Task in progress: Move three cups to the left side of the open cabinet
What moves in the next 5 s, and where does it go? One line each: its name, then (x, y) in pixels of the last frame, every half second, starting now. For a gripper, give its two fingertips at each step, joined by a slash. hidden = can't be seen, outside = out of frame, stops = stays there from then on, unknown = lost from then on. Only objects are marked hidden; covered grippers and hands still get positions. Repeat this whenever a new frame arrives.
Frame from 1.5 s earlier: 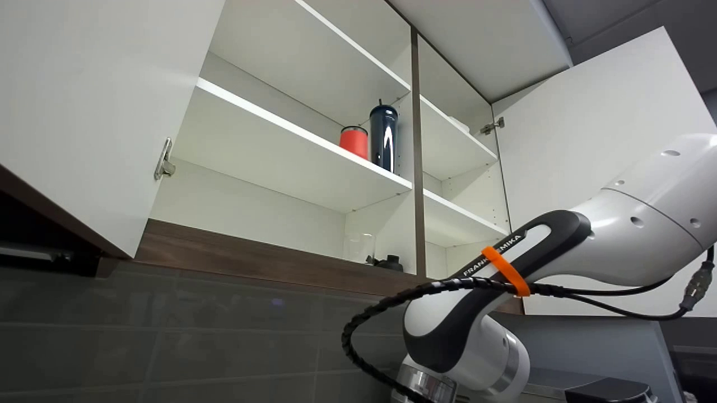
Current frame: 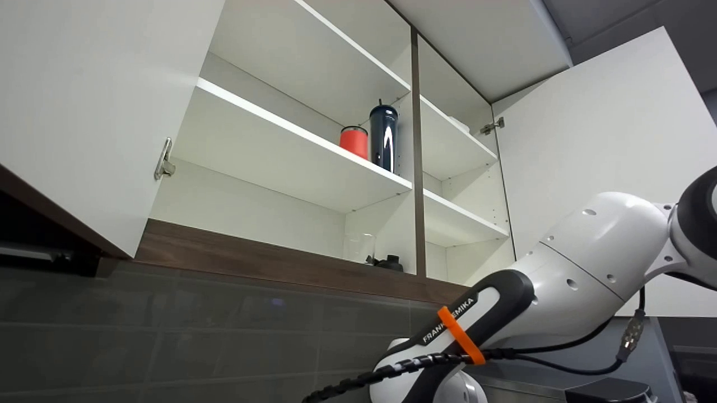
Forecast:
gripper: outside outside outside outside outside outside outside outside (404, 351)/(401, 350) (360, 265)/(357, 264) (343, 245)/(340, 244)

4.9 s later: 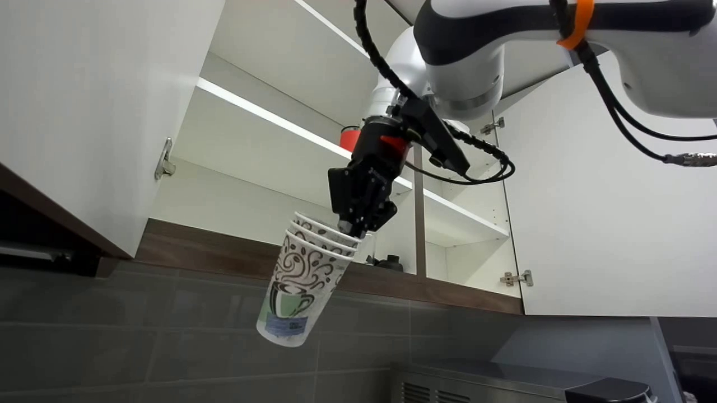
stack of three patterned paper cups: (305, 279) (314, 201) (304, 182) (293, 191) (295, 195) (289, 189) (281, 193) (295, 203) (292, 205) (300, 207) (306, 206)
gripper: (345, 254)/(343, 253) (350, 173)/(348, 171) (338, 178)/(335, 177) (328, 181)/(325, 180) (330, 187)/(327, 186) (323, 183)/(321, 181) (314, 189)/(311, 188) (324, 199)/(322, 197) (321, 200)/(319, 198) (326, 202)/(324, 201) (329, 200)/(327, 198)

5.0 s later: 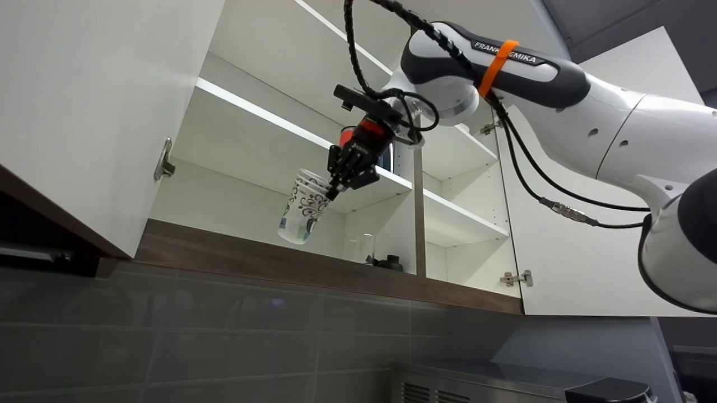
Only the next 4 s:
stack of three patterned paper cups: (306, 206) (309, 218) (309, 218) (308, 218) (296, 223) stops
gripper: (329, 200)/(327, 198) (330, 207)/(329, 206) (335, 210)/(326, 204) (331, 211)/(311, 192) (315, 207)/(294, 183) (317, 205)/(294, 180) (355, 190)/(321, 166) (406, 186)/(365, 162) (434, 187)/(402, 162)

